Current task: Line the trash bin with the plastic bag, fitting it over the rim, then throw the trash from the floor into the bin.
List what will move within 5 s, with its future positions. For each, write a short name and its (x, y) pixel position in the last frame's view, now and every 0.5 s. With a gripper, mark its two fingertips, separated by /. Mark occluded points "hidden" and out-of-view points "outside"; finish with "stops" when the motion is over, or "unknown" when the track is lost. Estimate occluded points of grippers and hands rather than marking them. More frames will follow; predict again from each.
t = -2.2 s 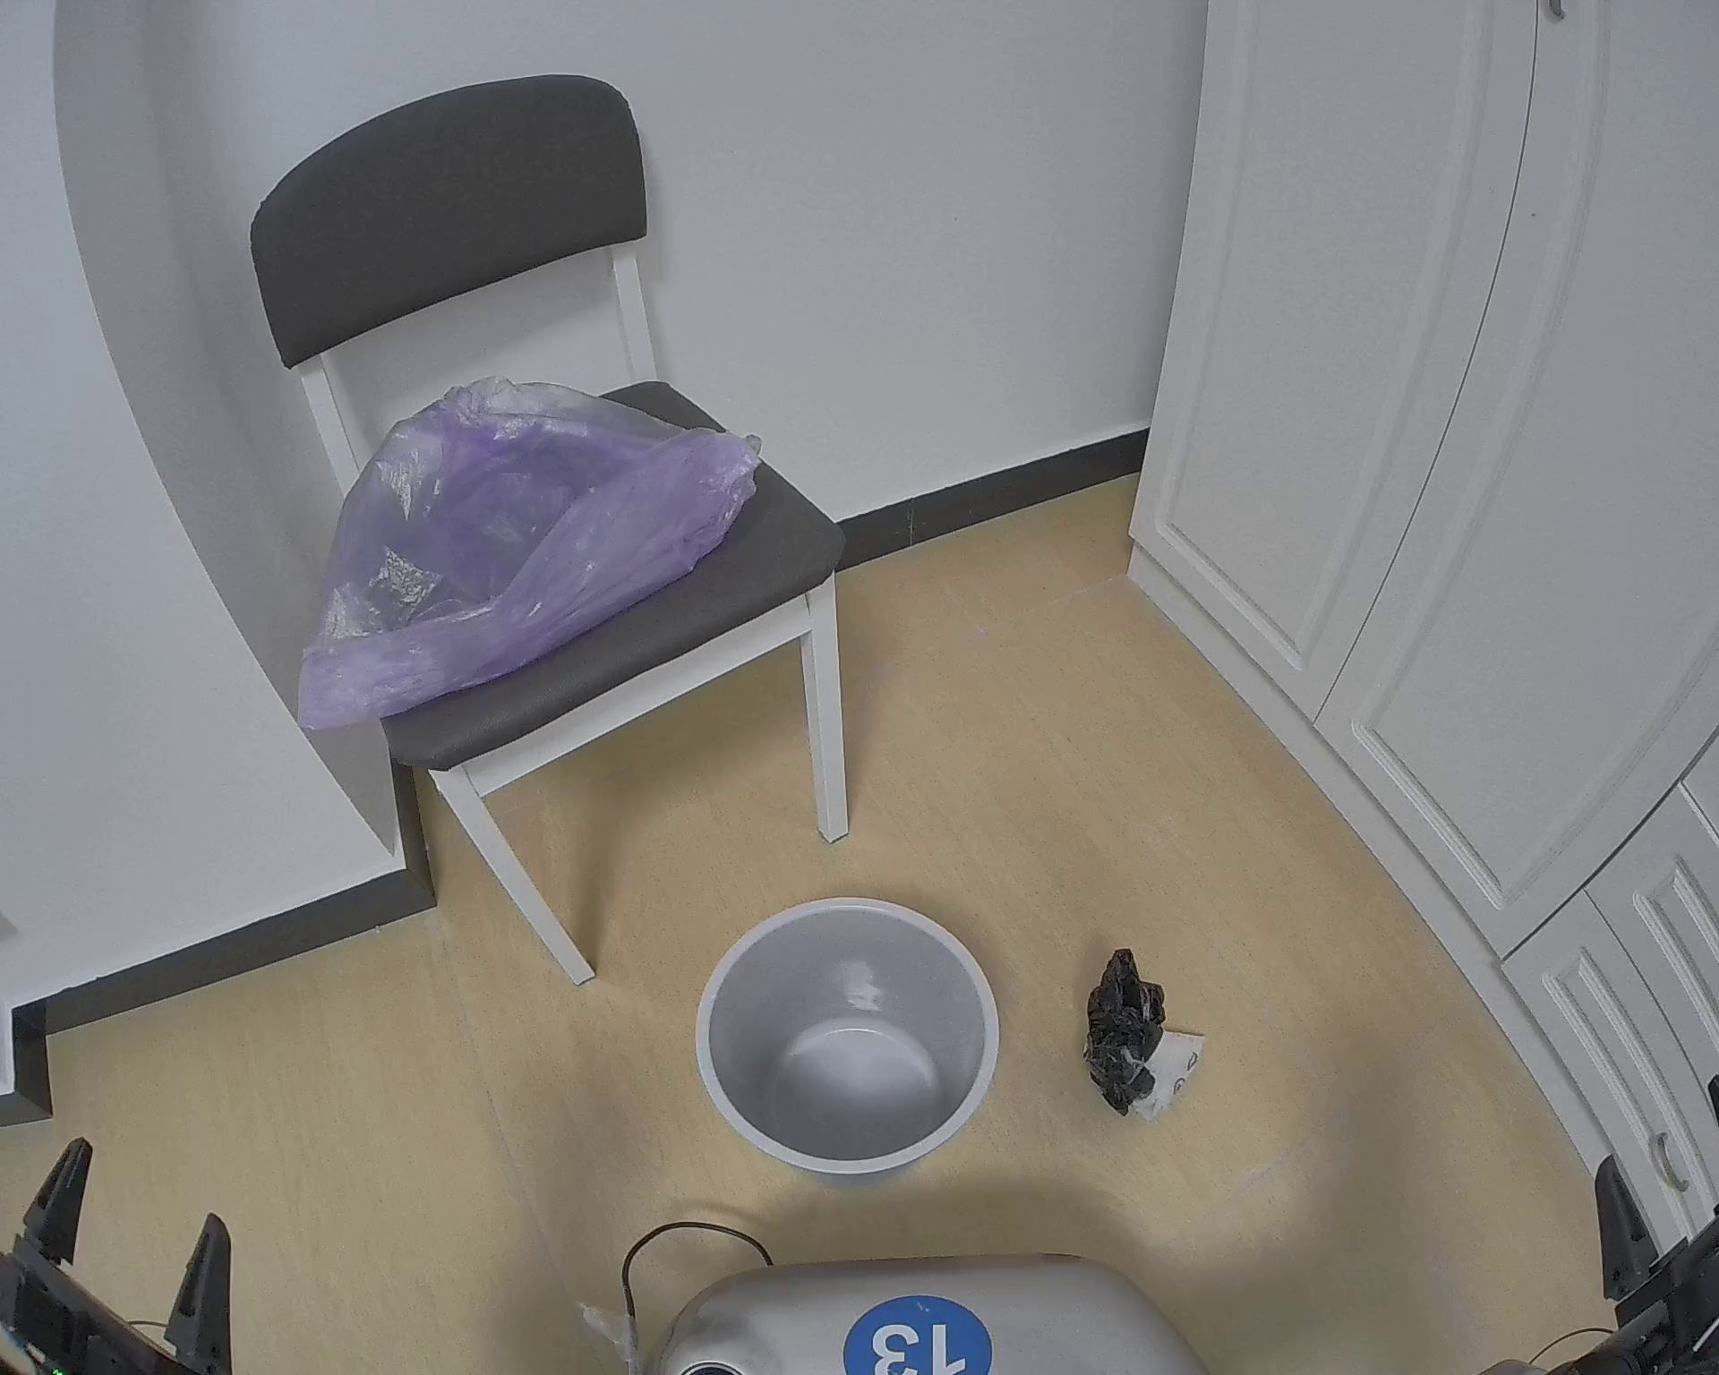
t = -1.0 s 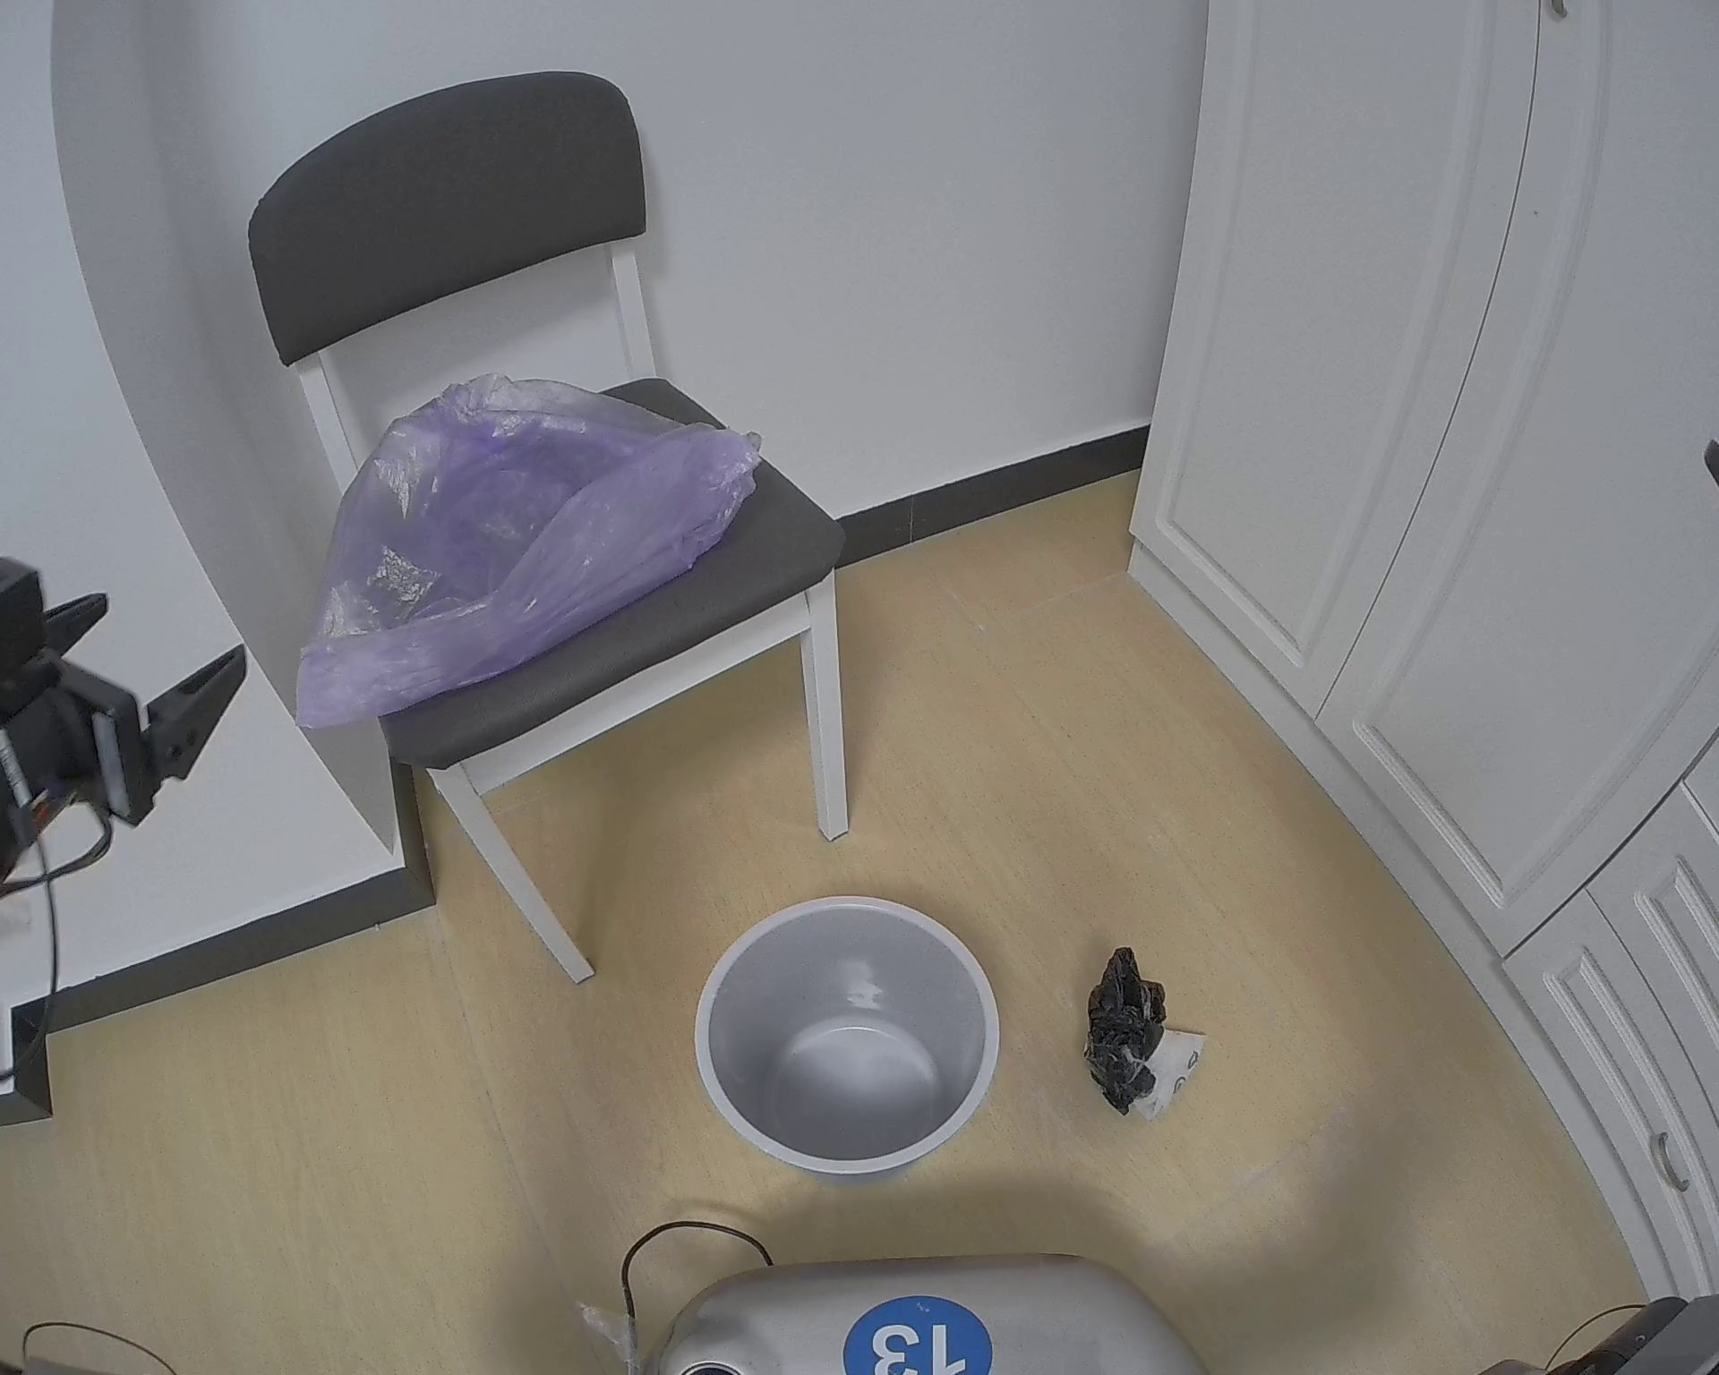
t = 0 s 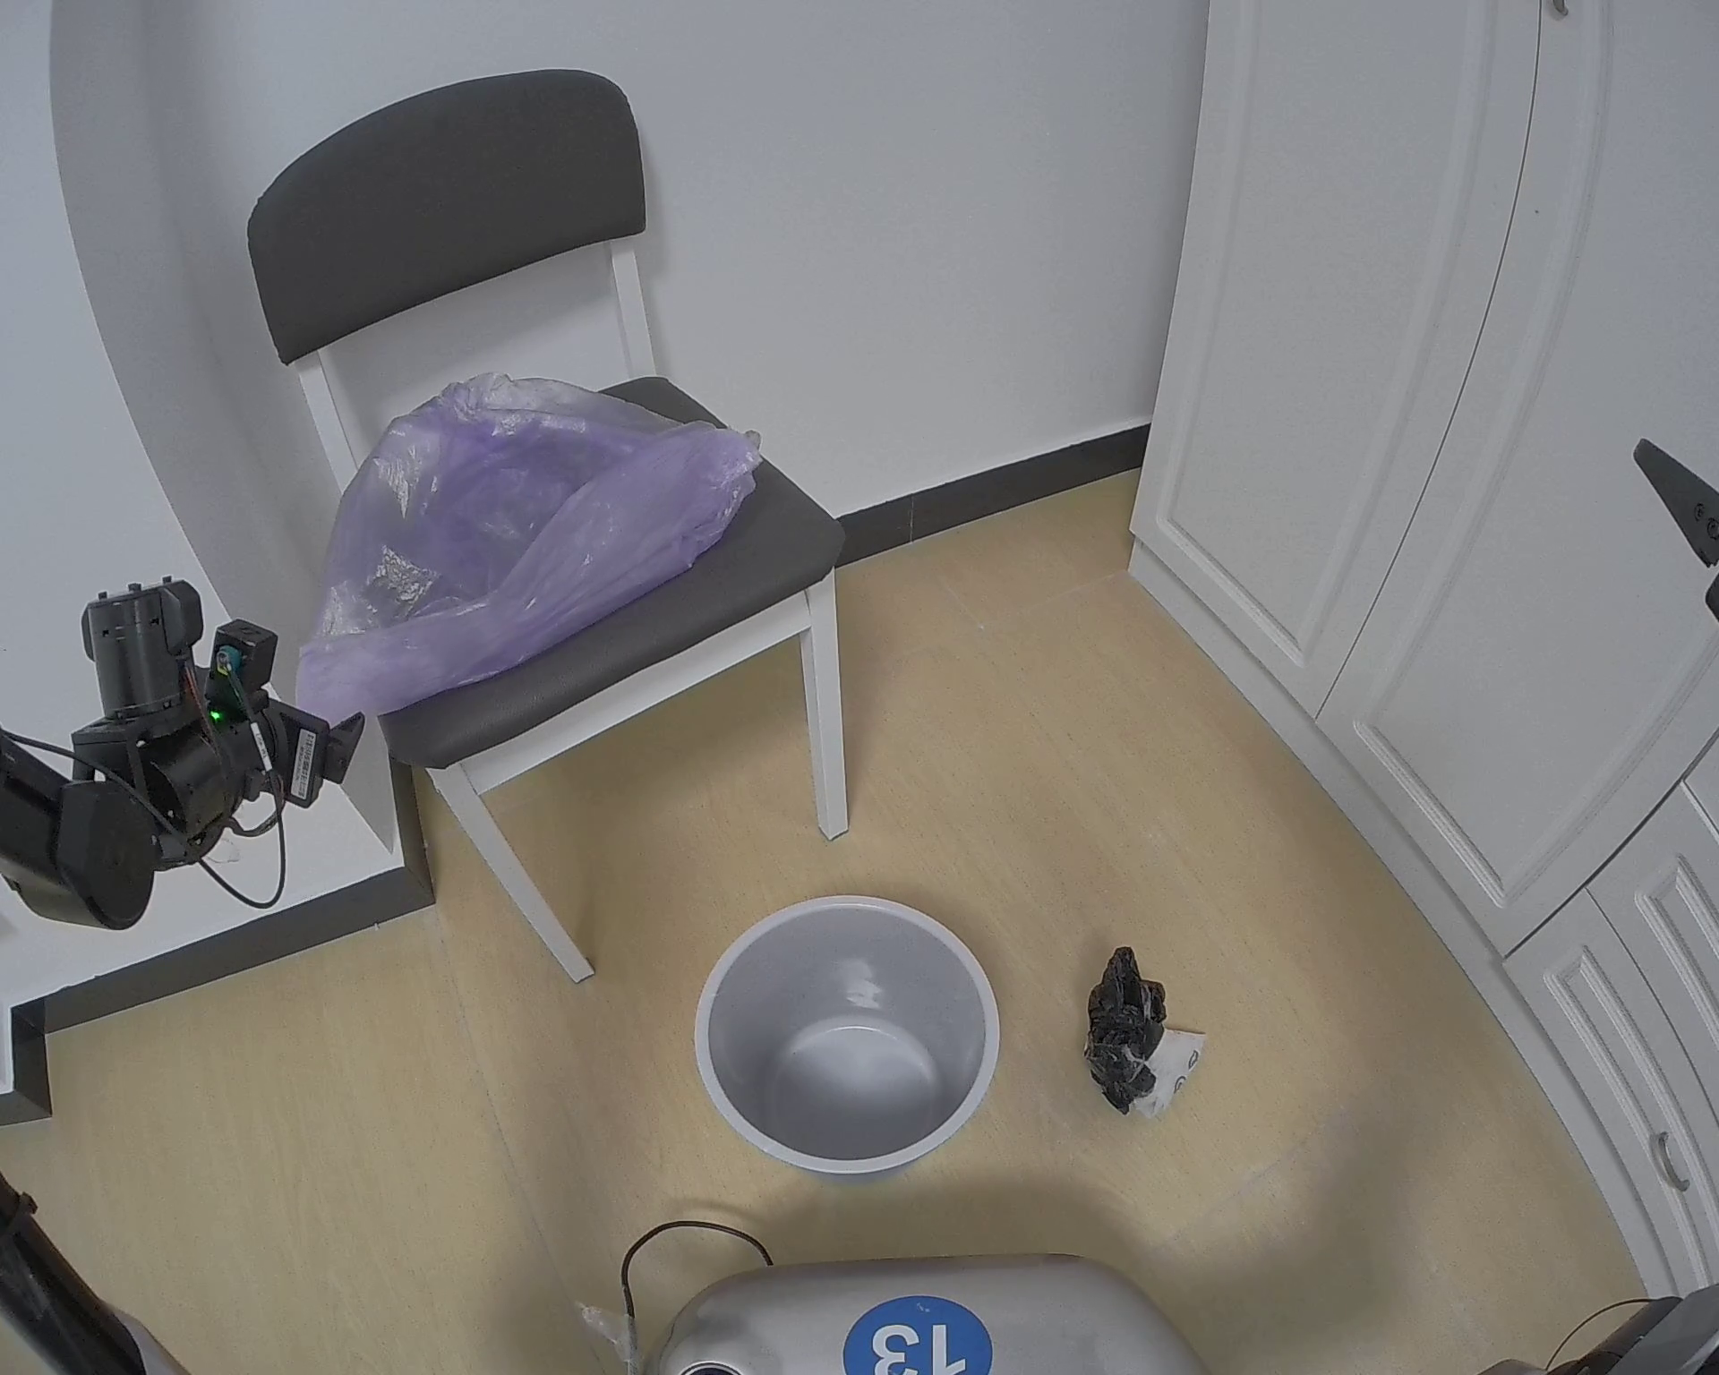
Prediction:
robot's left gripper: (250, 683)/(361, 732) (275, 687)/(384, 726) (238, 617)/(349, 618) (237, 646)/(346, 644) (251, 672)/(358, 670) (256, 690)/(362, 689) (250, 640)/(357, 634) (231, 581)/(341, 569) (226, 638)/(335, 640) (232, 766)/(333, 795) (211, 736)/(311, 756)

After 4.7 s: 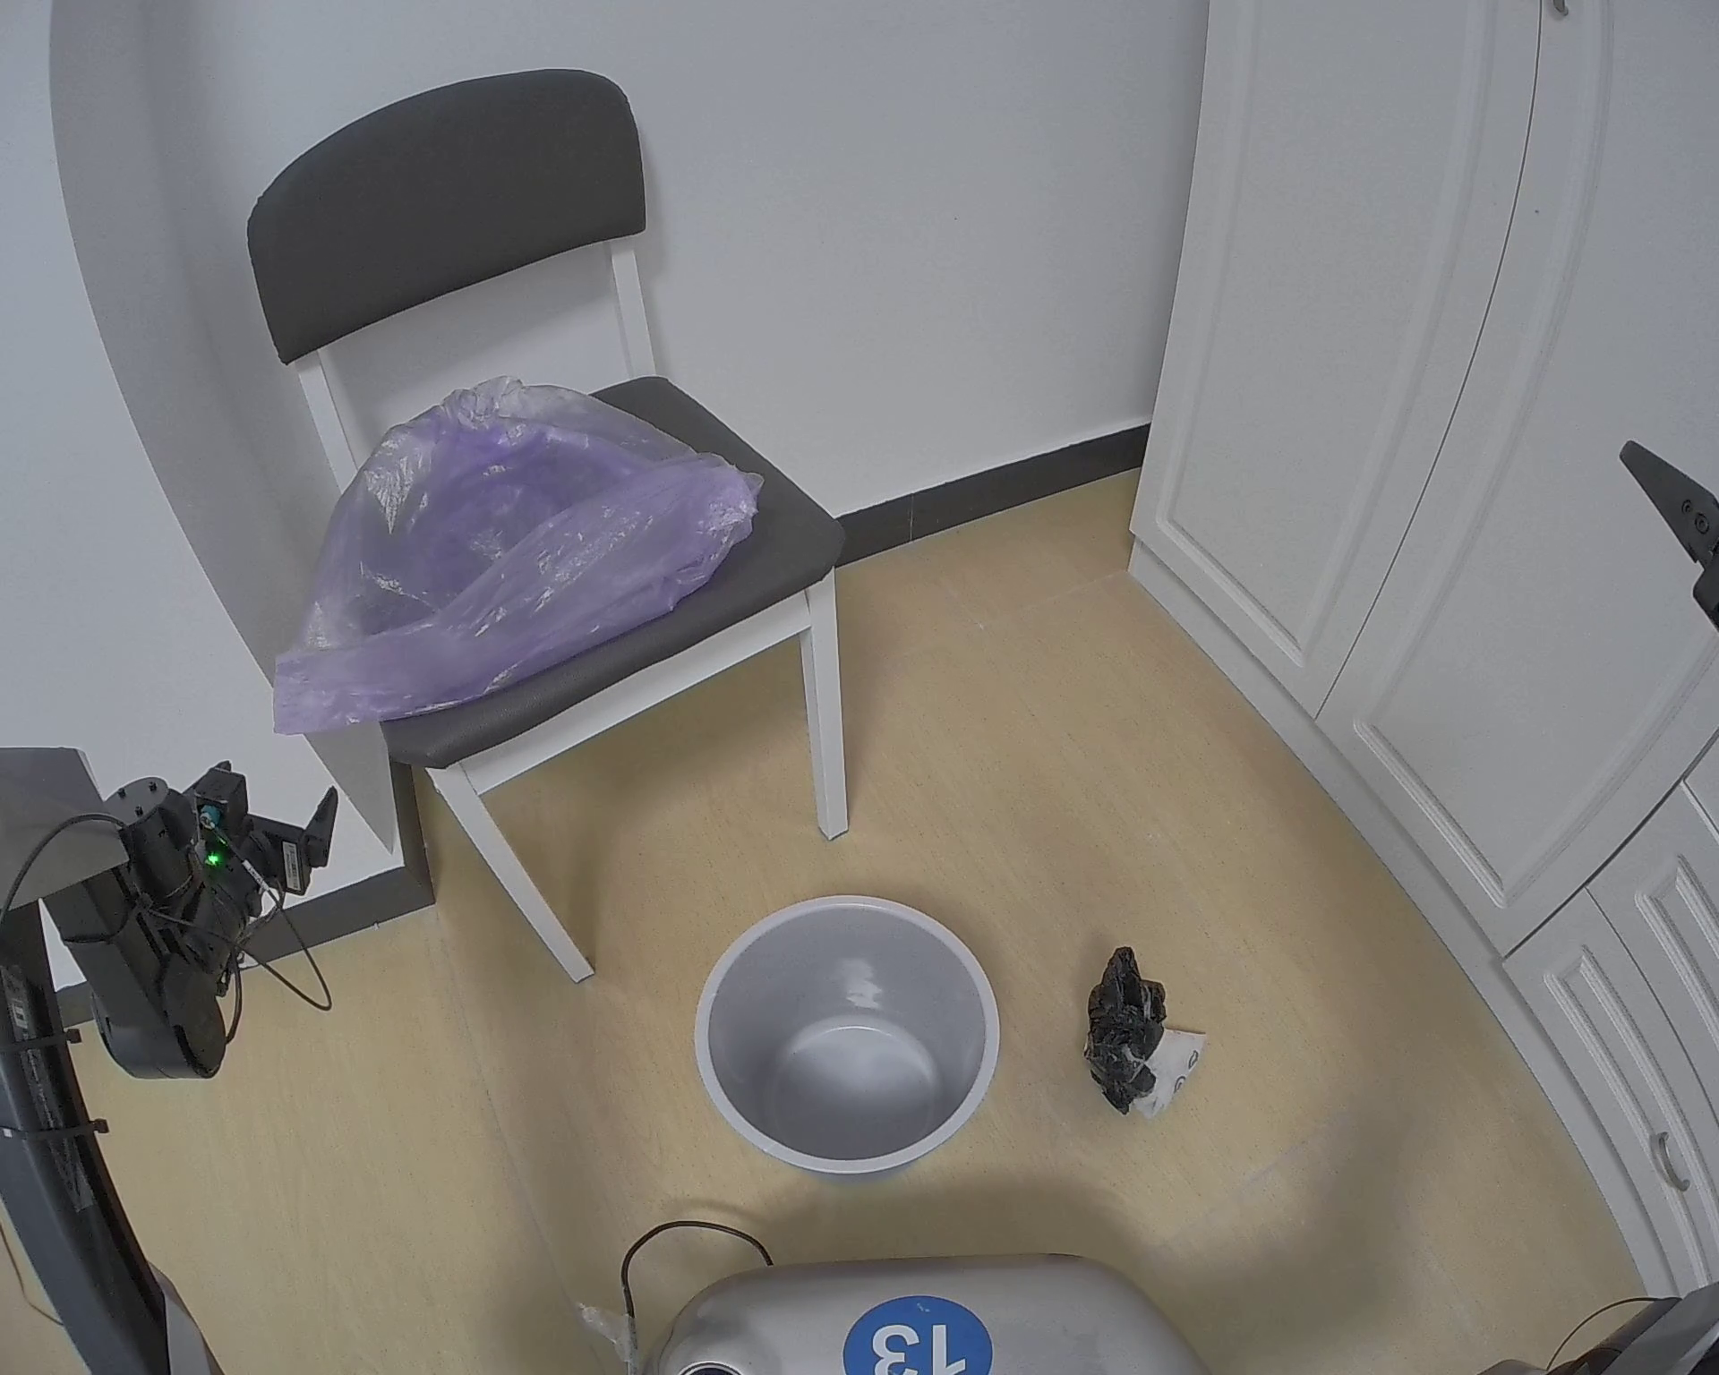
purple plastic bag: (510, 553) (510, 553) (510, 554) (508, 556) (508, 556) (505, 548) (506, 554) (511, 559) (517, 558) (530, 555) (563, 550)
robot's left gripper: (232, 770)/(332, 798) (206, 708)/(305, 721) (185, 649)/(284, 645) (228, 760)/(326, 764) (246, 747)/(342, 748) (196, 697)/(293, 689) (184, 663)/(281, 654) (227, 722)/(323, 717) (252, 687)/(351, 682) (301, 677)/(325, 676) (343, 646)/(348, 645)

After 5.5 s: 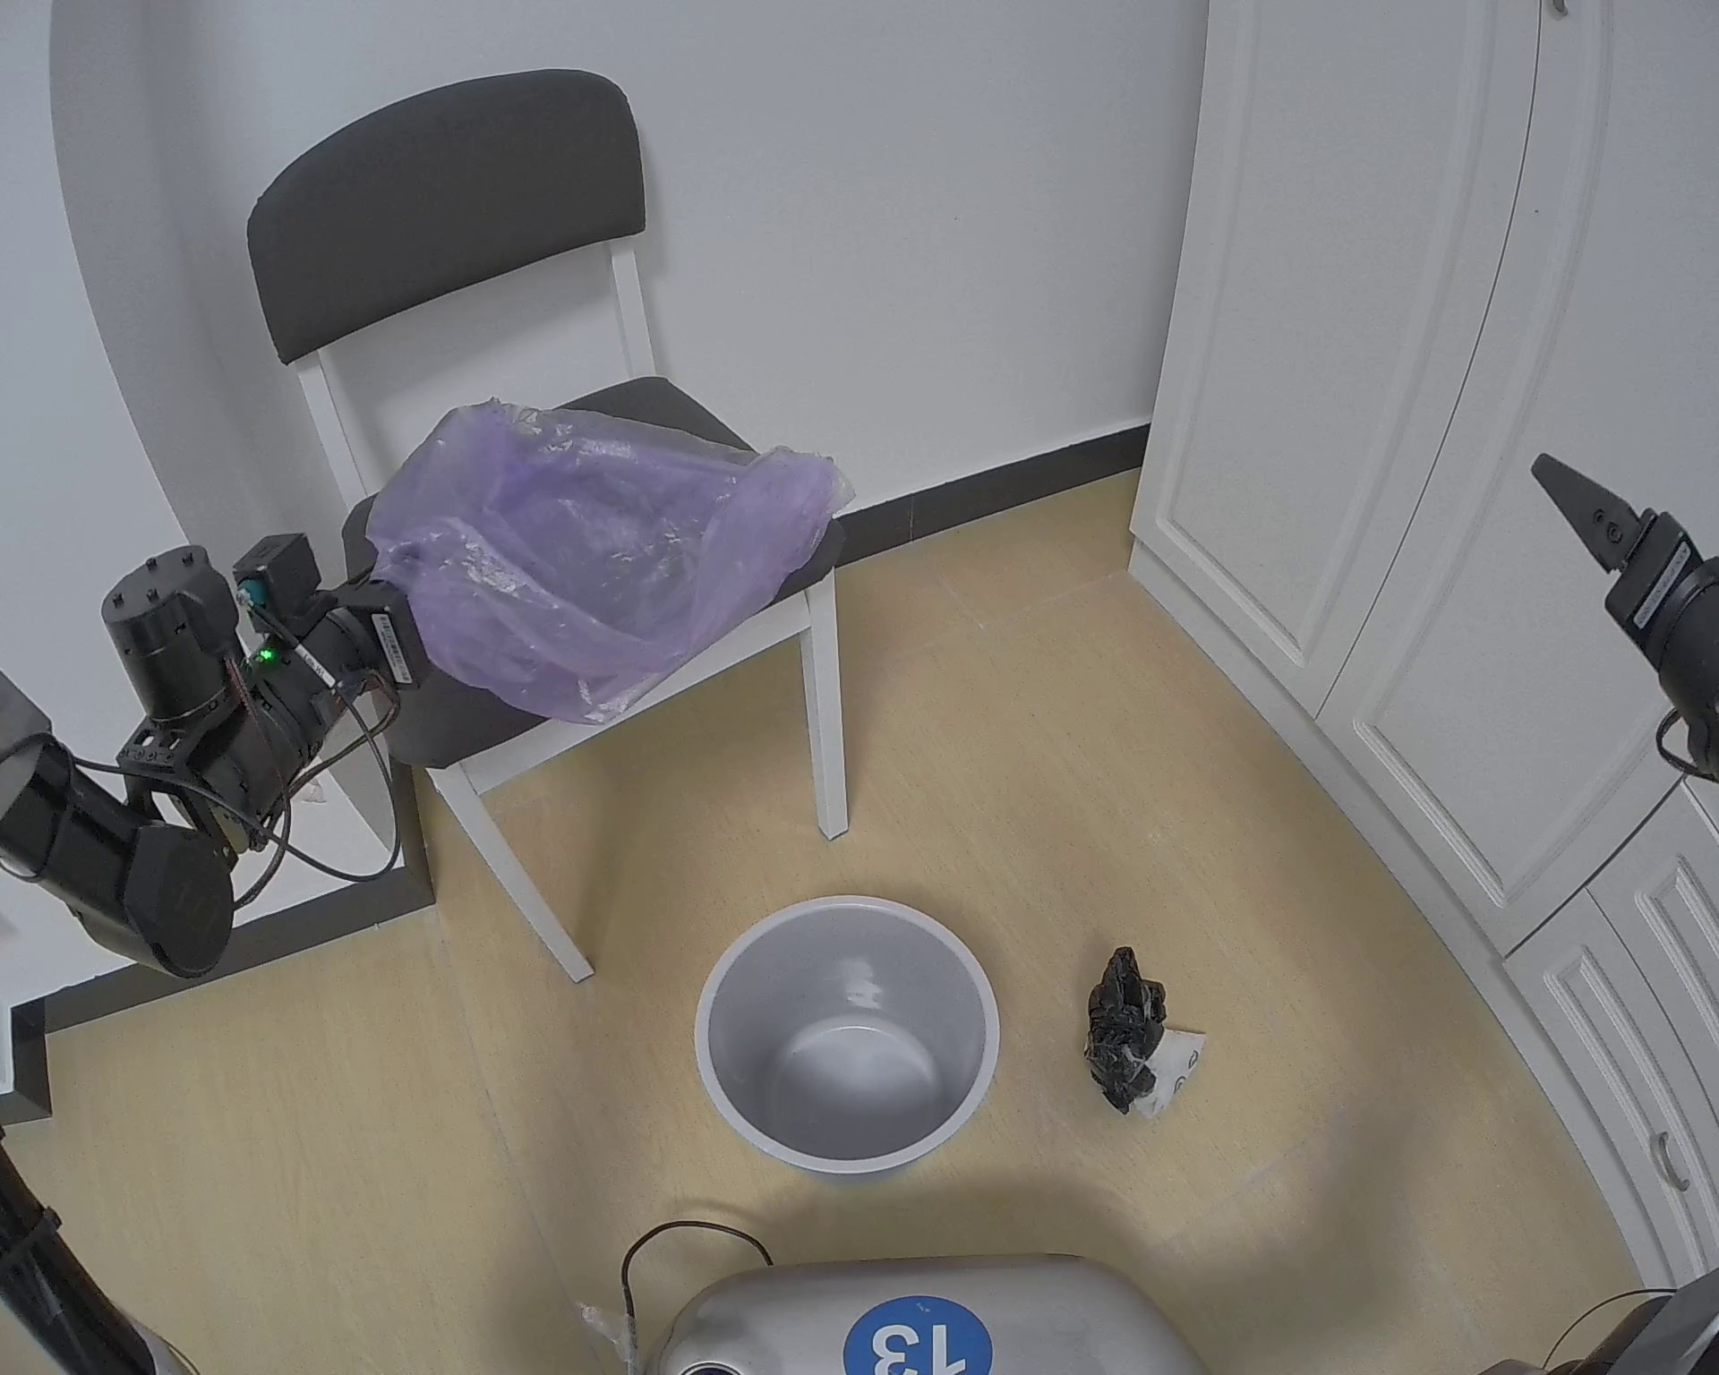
purple plastic bag: (596, 545) (661, 526) (777, 564) (894, 602) (1010, 639) (983, 618) (956, 596) (935, 575) (873, 551) (837, 553) (850, 531)
robot's left gripper: (423, 549)/(430, 549) (545, 428)/(553, 429) (751, 317)/(760, 319) (824, 267)/(834, 269) (863, 222)/(874, 224) (901, 202)/(913, 204) (894, 190)/(906, 192) (849, 156)/(861, 158) (807, 136)/(820, 138) (822, 123)/(835, 125) (808, 97)/(821, 98)
robot's right gripper: (1537, 476)/(1614, 566) (1445, 569)/(1536, 637) (1344, 686)/(1446, 728) (1254, 807)/(1350, 824) (1182, 966)/(1281, 952) (1194, 874)/(1287, 901) (1126, 1044)/(1226, 1021) (1082, 1050)/(1200, 1022) (1008, 1071)/(1141, 1047) (964, 990)/(1091, 1005) (977, 953)/(1098, 979)

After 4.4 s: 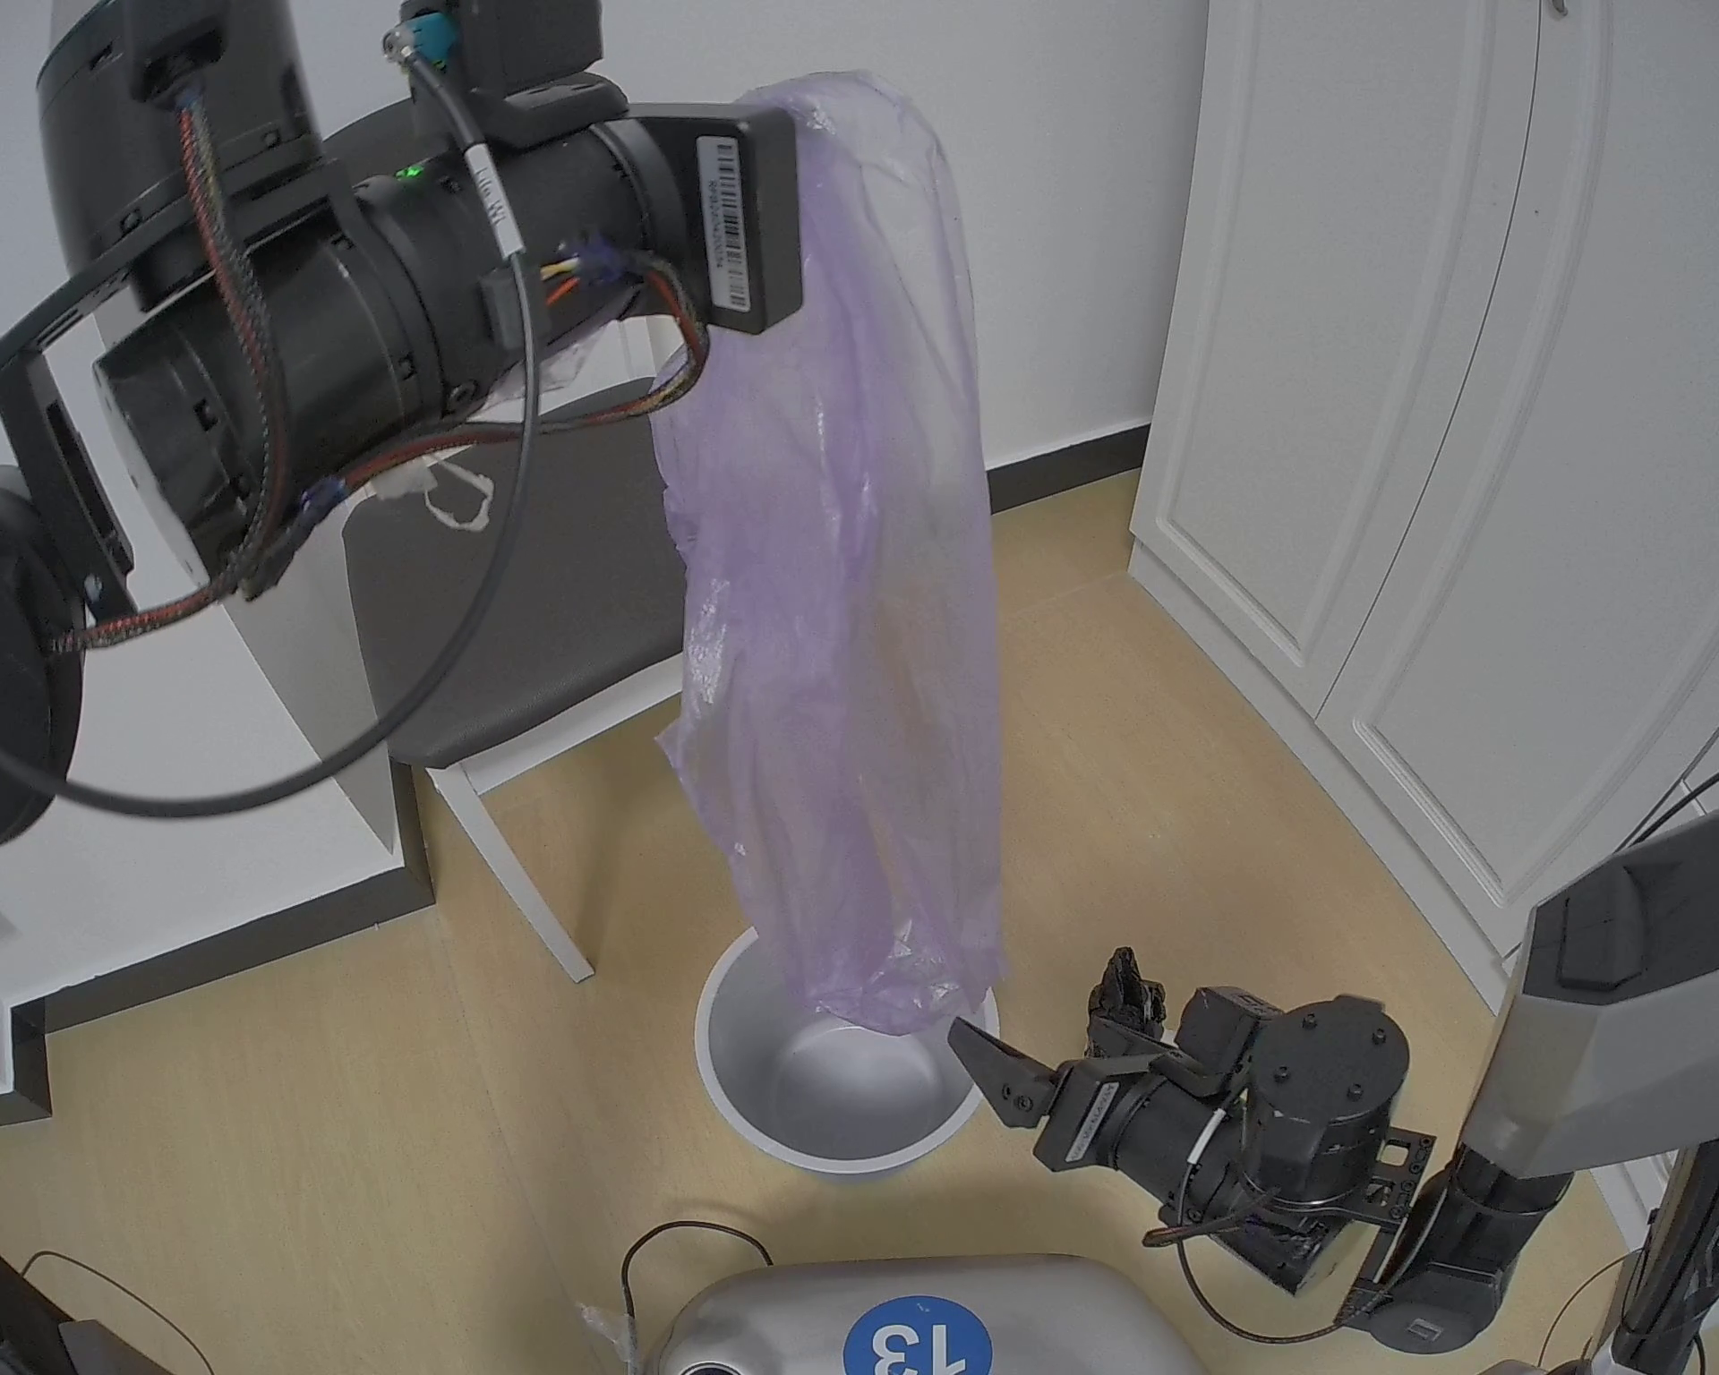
purple plastic bag: (835, 559) (843, 532) (875, 528) (906, 525) (916, 562) (912, 625) (870, 760) (850, 895) (859, 967) stops
robot's left gripper: (817, 131)/(829, 132) (810, 102)/(823, 103) (823, 91)/(836, 92) (823, 88)/(836, 89) (825, 85)/(838, 87) (779, 221)/(791, 223) (557, 608)/(566, 612) (472, 818)/(480, 822) (490, 910)/(498, 915) (621, 880)/(629, 885) (658, 885)/(666, 889)
robot's right gripper: (961, 1015)/(1089, 1022) (978, 959)/(1100, 984) (979, 898)/(1084, 953) (993, 880)/(1094, 940) (1037, 903)/(1078, 926) (1087, 899)/(1092, 902) (1144, 894)/(1150, 896) (1195, 877)/(1201, 879) (1189, 845)/(1196, 846) (1055, 805)/(1063, 805) (988, 816)/(996, 816)

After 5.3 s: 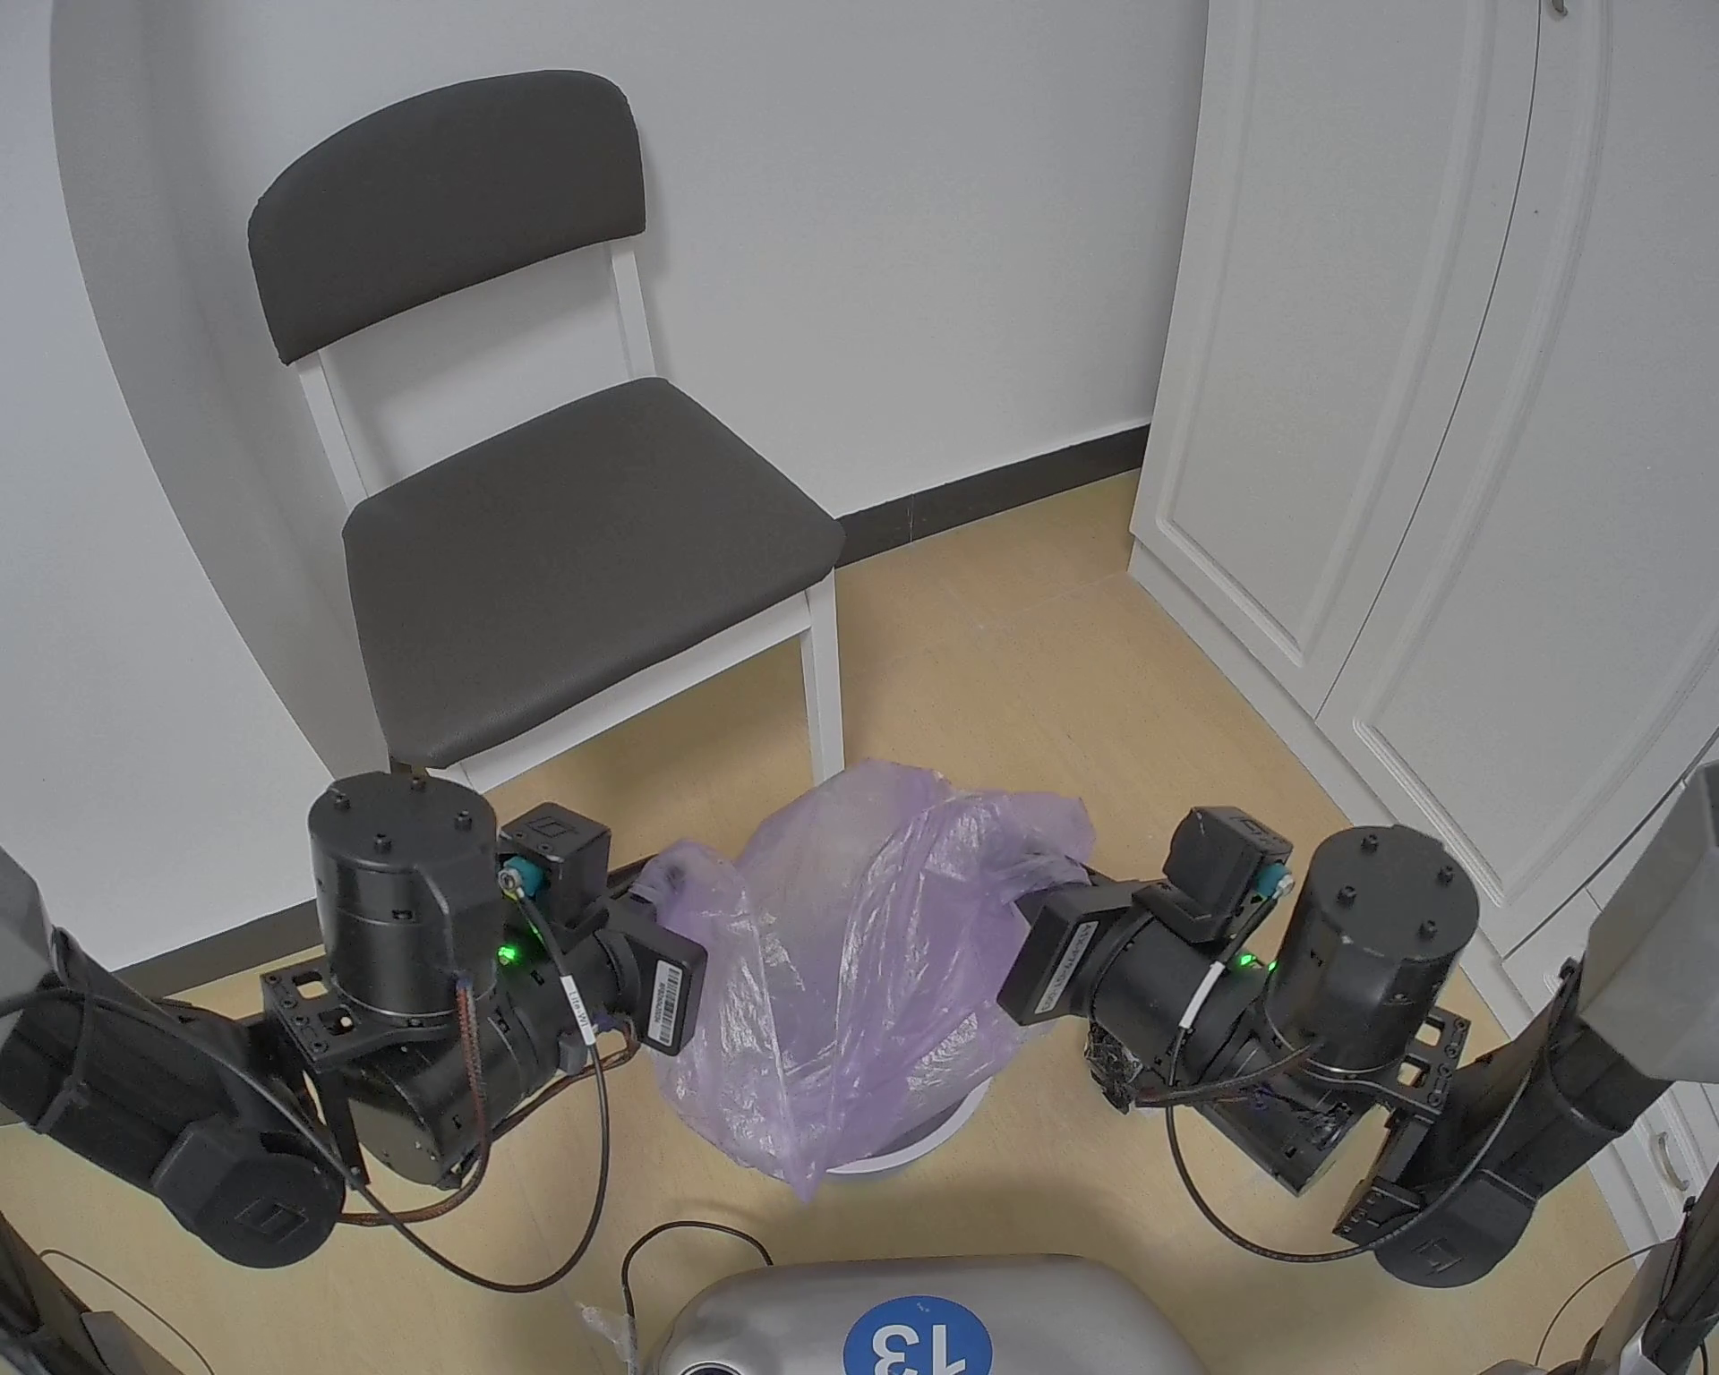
purple plastic bag: (849, 967) (822, 1012) (823, 1025) (826, 1025) (834, 1025) (839, 1028) (834, 1019) (829, 1018) (827, 1032) (825, 1051) (821, 1076)
robot's left gripper: (678, 873)/(686, 877) (702, 880)/(710, 883) (734, 873)/(742, 876) (756, 852)/(763, 855) (807, 832)/(814, 835) (780, 829)/(787, 831) (694, 853)/(700, 854) (595, 916)/(601, 916) (591, 968)/(597, 968) (618, 960)/(624, 961) (597, 1008)/(603, 1009)
robot's right gripper: (989, 846)/(997, 846) (965, 916)/(972, 916) (974, 961)/(980, 961) (959, 1009)/(966, 1009) (995, 1046)/(1001, 1046) (1005, 1038)/(1012, 1038) (1011, 1002)/(1017, 1002) (1024, 954)/(1030, 955) (1058, 914)/(1064, 915) (1027, 951)/(1033, 952) (1036, 1033)/(1042, 1033)

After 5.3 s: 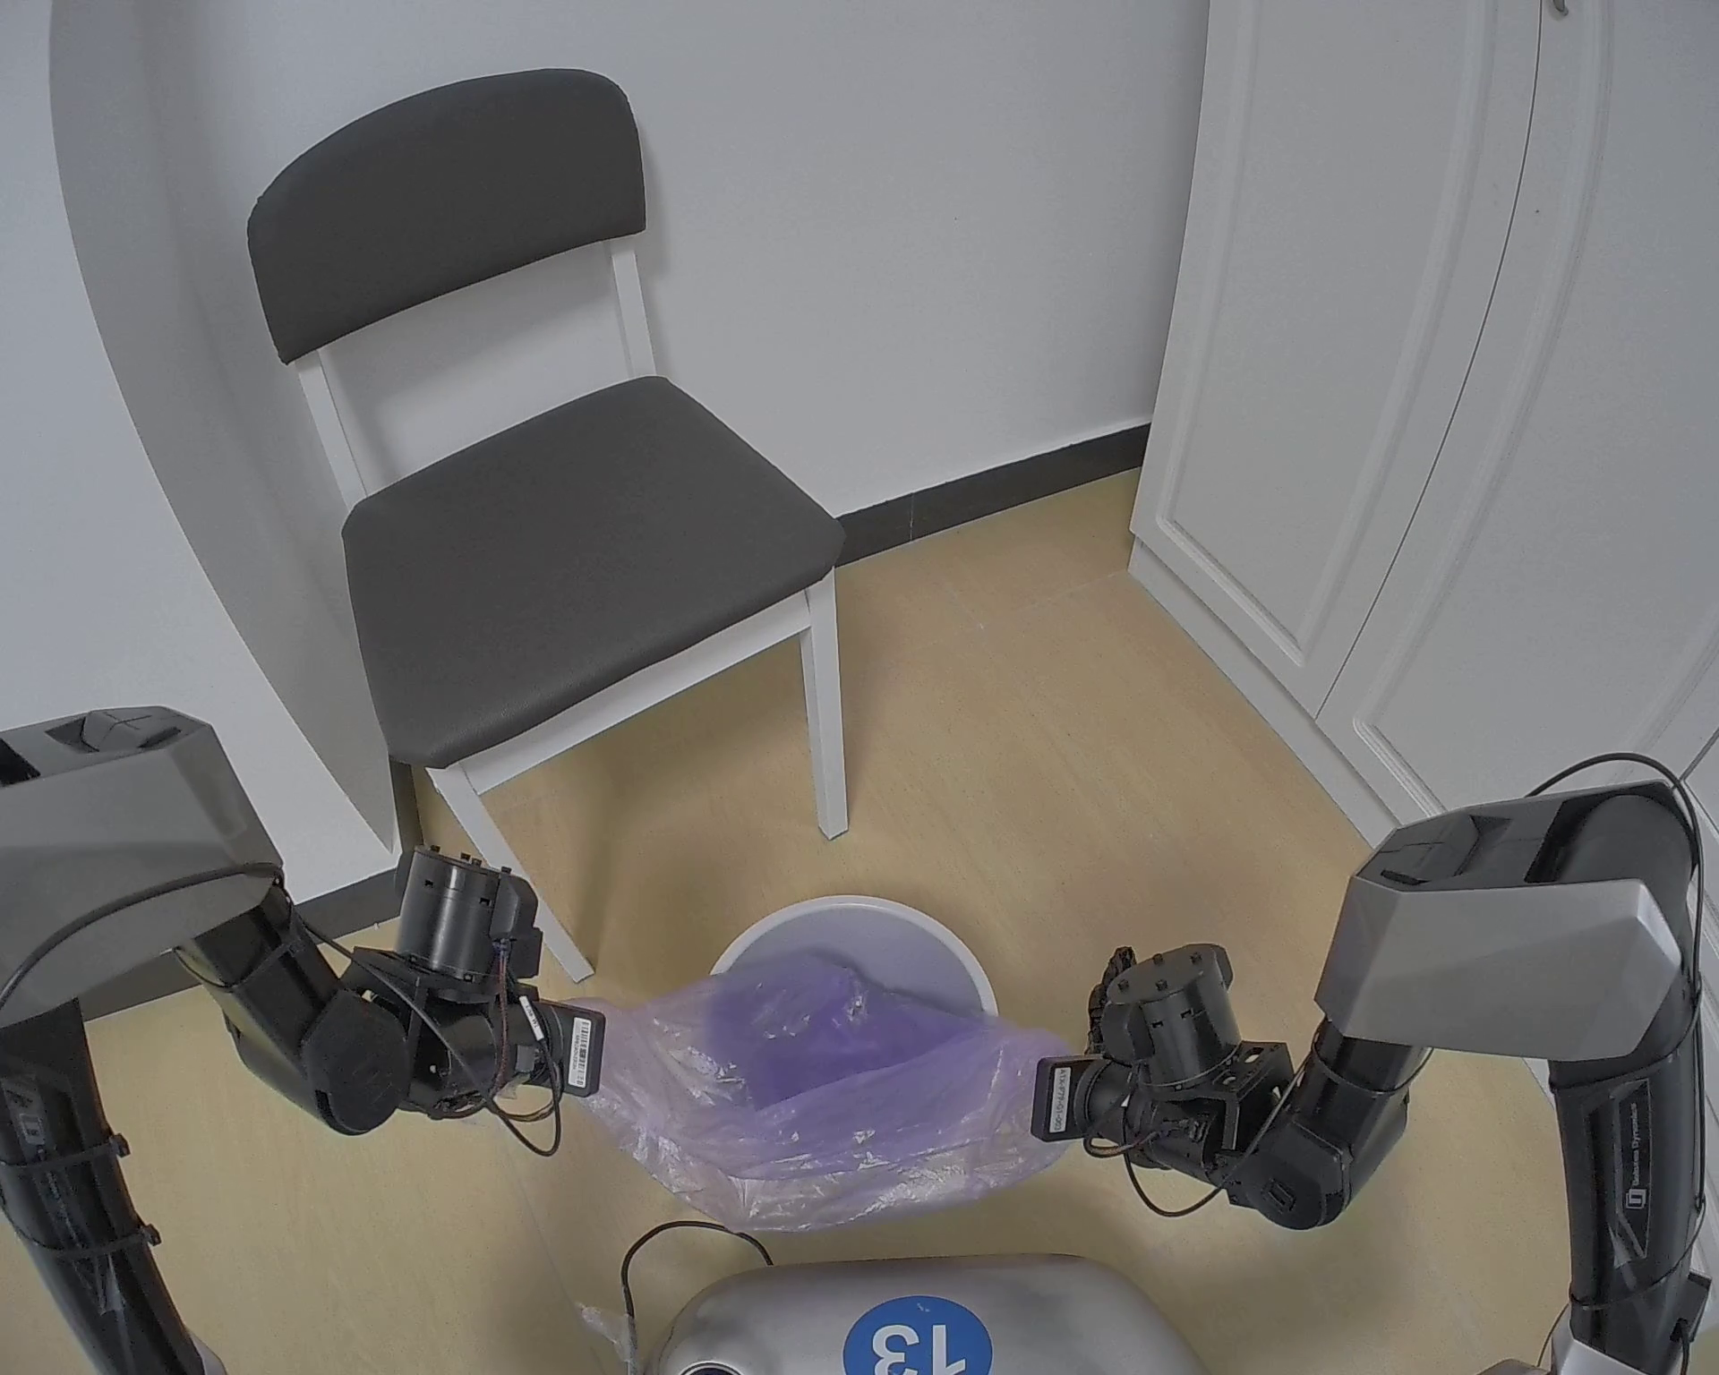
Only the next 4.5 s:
robot's left gripper: (565, 1031)/(571, 1032) (554, 1070)/(560, 1072) (605, 993)/(611, 995) (598, 959)/(604, 960) (531, 1062)/(538, 1064) (574, 992)/(580, 993) (597, 950)/(602, 952) (620, 924)/(625, 927) (595, 972)/(601, 975) (534, 991)/(540, 994)
robot's right gripper: (1050, 1070)/(1056, 1070) (1058, 1118)/(1065, 1117) (1052, 1045)/(1058, 1044) (1069, 1004)/(1075, 1004) (1055, 1103)/(1061, 1101) (1052, 1079)/(1058, 1077) (1078, 1069)/(1085, 1067) (1064, 1111)/(1070, 1107) (1071, 1127)/(1077, 1123) (1077, 1134)/(1084, 1130)

